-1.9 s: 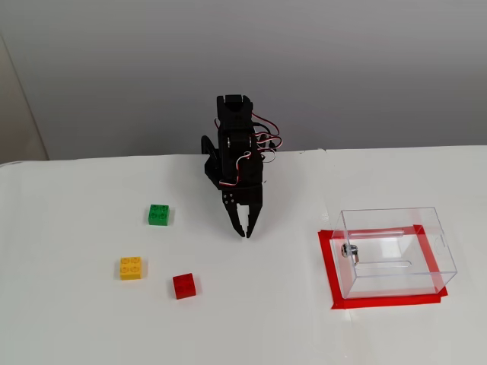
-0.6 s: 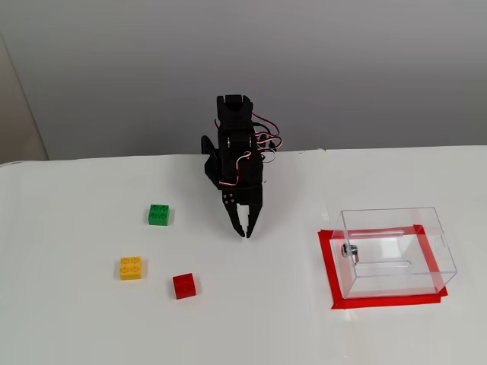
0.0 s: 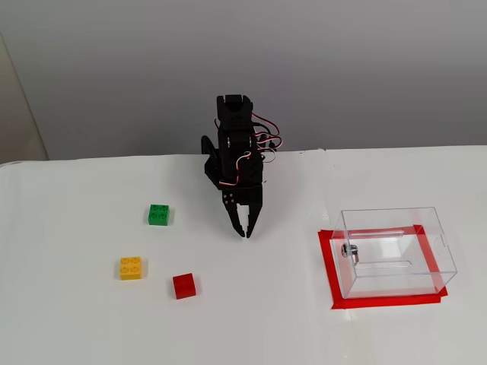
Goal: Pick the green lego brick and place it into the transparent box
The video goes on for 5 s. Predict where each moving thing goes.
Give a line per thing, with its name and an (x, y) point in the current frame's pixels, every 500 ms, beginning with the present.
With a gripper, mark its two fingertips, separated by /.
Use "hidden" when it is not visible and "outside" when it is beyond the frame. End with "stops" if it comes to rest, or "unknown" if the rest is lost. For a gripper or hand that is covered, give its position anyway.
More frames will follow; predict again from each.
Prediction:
black robot gripper: (243, 236)/(248, 237) (234, 235)/(238, 236) (215, 228)/(218, 230) (190, 216)/(193, 218) (176, 209)/(178, 211) (168, 208)/(170, 211) (164, 208)/(165, 211) (158, 207)/(157, 216) (157, 209)/(156, 225) (159, 212)/(161, 231) (155, 212)/(158, 232)

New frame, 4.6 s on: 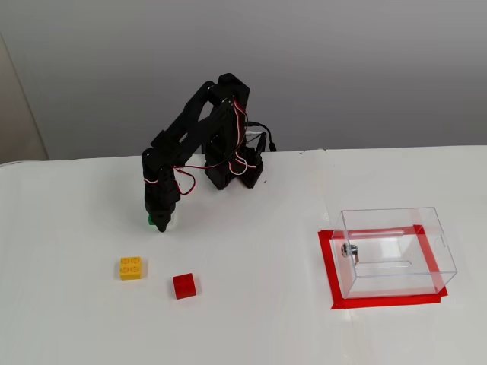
green lego brick: (158, 215) (155, 218) (152, 220) (145, 220) (157, 220) (201, 221) (246, 223) (326, 206) (368, 198) (392, 214) (399, 222)
black robot gripper: (159, 212)/(162, 232) (154, 212)/(157, 232) (150, 212)/(153, 233) (140, 211)/(148, 232) (150, 214)/(165, 230) (190, 223)/(213, 230) (231, 231)/(261, 229) (314, 219)/(339, 206) (358, 212)/(376, 195) (383, 227)/(399, 210) (390, 235)/(405, 217)

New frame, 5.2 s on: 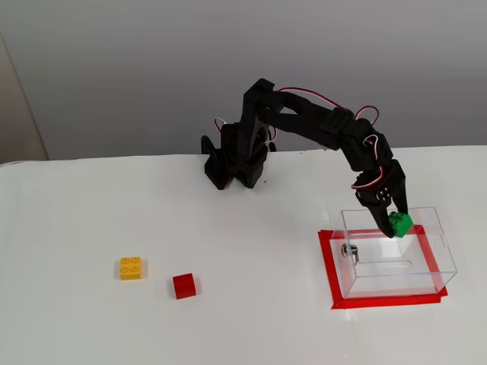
green lego brick: (399, 224) (388, 237) (377, 250) stops
black robot gripper: (391, 237)/(406, 219) (395, 232)/(405, 220) (399, 226)/(405, 221) (358, 227)/(365, 223) (307, 227)/(315, 225) (263, 225)/(272, 224) (245, 226)/(252, 226) (241, 233)/(248, 233) (240, 244)/(247, 244) (239, 243)/(247, 243) (238, 238)/(245, 238)

